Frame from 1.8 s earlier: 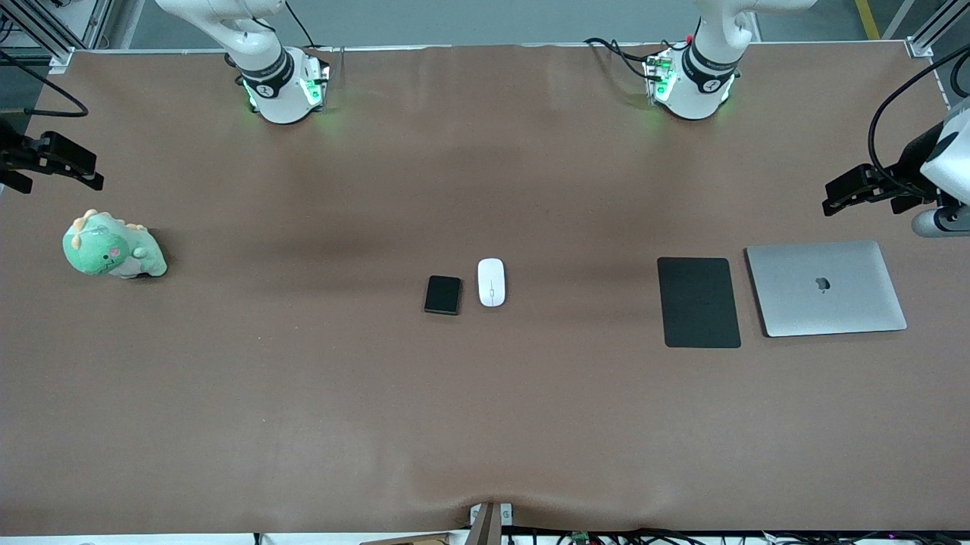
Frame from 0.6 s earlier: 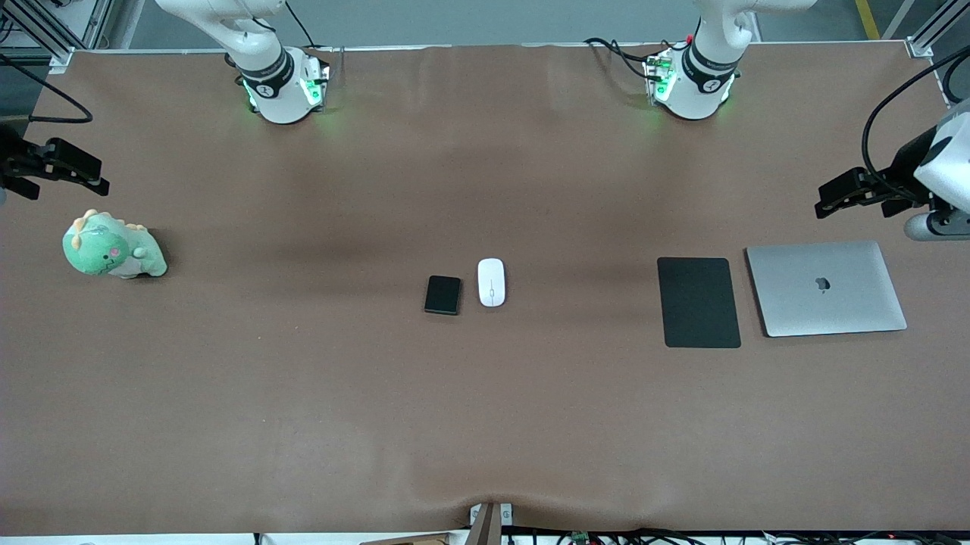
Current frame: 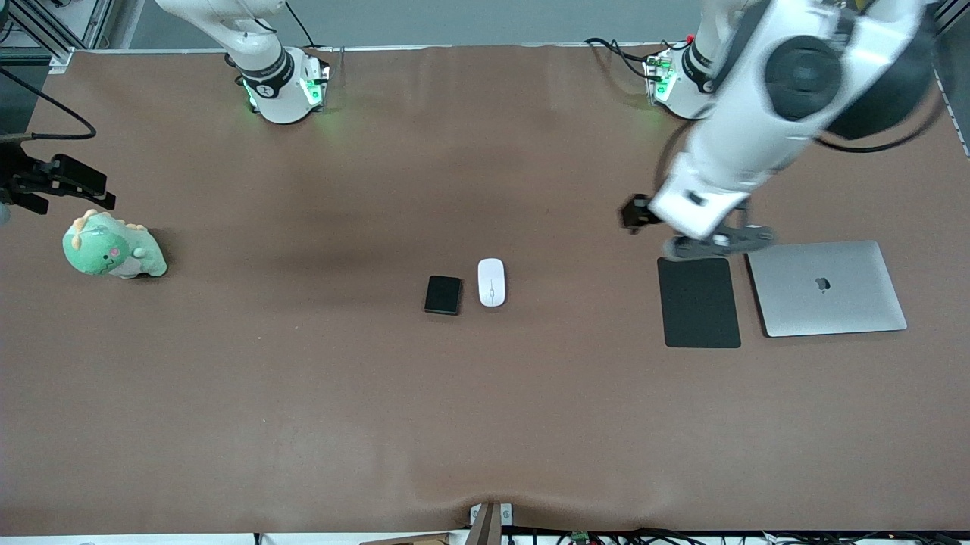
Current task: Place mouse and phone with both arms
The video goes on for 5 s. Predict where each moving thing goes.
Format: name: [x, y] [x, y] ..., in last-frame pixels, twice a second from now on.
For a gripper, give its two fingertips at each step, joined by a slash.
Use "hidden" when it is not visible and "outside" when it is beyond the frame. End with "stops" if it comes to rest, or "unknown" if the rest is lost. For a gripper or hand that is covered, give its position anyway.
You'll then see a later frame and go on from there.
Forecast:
white computer mouse: [491, 282] [491, 282] [491, 282] [491, 282] [493, 281] [502, 277] [512, 274] [546, 266] [669, 243] [791, 223] [813, 244]
robot's left gripper: [630, 229]/[685, 222] [485, 194]/[537, 189] [460, 231]/[507, 226] [468, 277]/[509, 273] [471, 282]/[510, 279] [477, 283]/[505, 281] [475, 289]/[501, 286] [516, 269]/[547, 263] [644, 249]/[679, 241] [770, 229]/[807, 222] [793, 252]/[826, 244]
robot's right gripper: [51, 209]/[113, 205] [68, 227]/[127, 222] [90, 243]/[146, 237] [106, 251]/[160, 245] [136, 262]/[186, 255] [159, 272]/[207, 264] [194, 272]/[239, 262] [249, 270]/[295, 267] [303, 281]/[348, 281] [358, 283]/[401, 285] [400, 290]/[440, 293]

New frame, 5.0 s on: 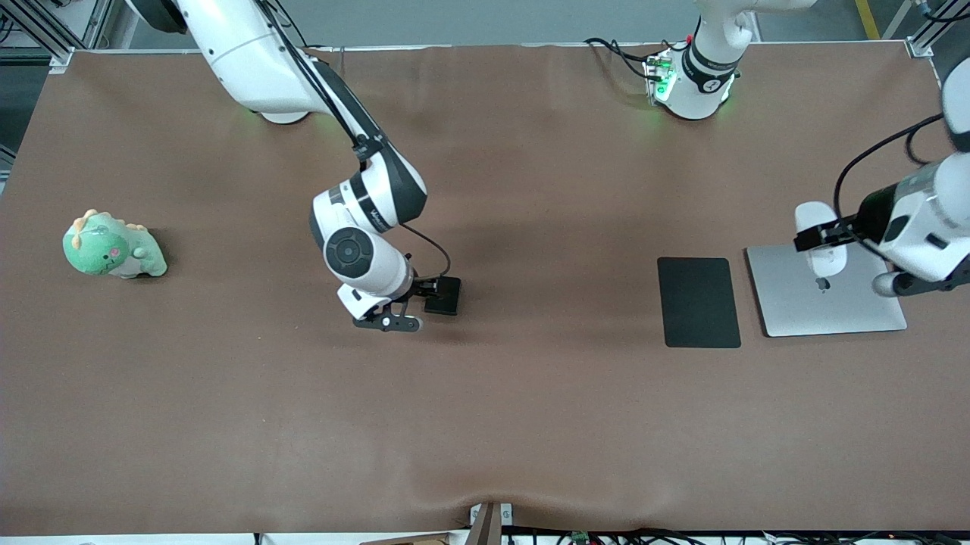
white computer mouse: [820, 239] [750, 289] [723, 302] [705, 310] stops
small black phone: [443, 295] [443, 295] [443, 295] [442, 296] [434, 298] [396, 304] [329, 306] [263, 302] [225, 291] [209, 279] [210, 272]
robot's left gripper: [798, 246]/[833, 239] [735, 294]/[762, 288] [700, 310]/[725, 305] [693, 317]/[726, 311] [740, 283]/[789, 276] [785, 212]/[842, 207] [803, 191]/[862, 188] [806, 190]/[866, 189] [807, 189]/[868, 190] [814, 189]/[877, 190] [816, 190]/[879, 190]
robot's right gripper: [397, 290]/[437, 292] [417, 294]/[455, 296] [426, 292]/[463, 295] [429, 293]/[460, 295] [415, 292]/[447, 296] [386, 299]/[418, 305] [309, 302]/[342, 307] [252, 299]/[284, 301] [208, 293]/[239, 292] [188, 275]/[218, 273] [196, 262]/[225, 259]

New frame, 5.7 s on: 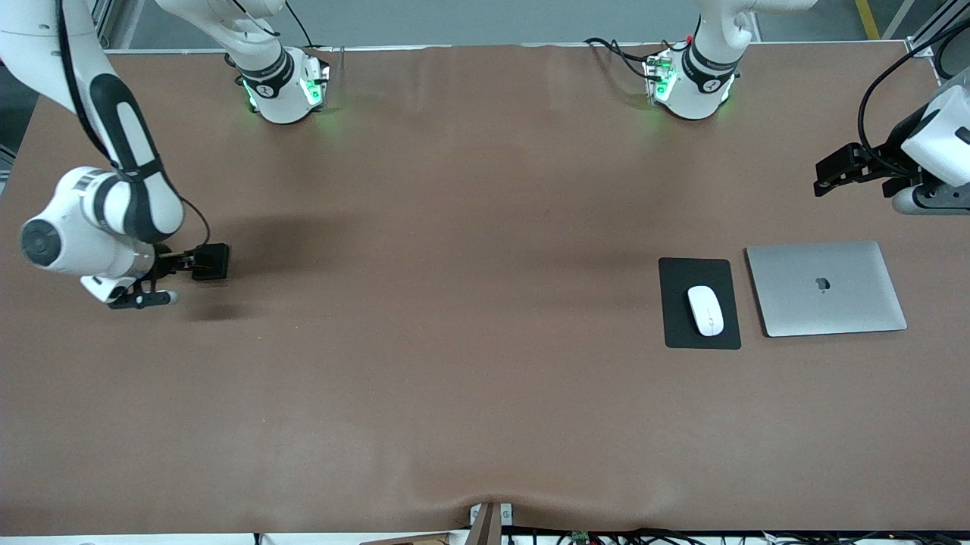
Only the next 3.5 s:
robot's right gripper: [173, 270]/[211, 266] [137, 281]/[178, 275] [98, 268]/[143, 259] [73, 244]/[125, 230] [62, 202]/[120, 192] [88, 173]/[148, 167] [65, 173]/[127, 167] [59, 173]/[122, 168]

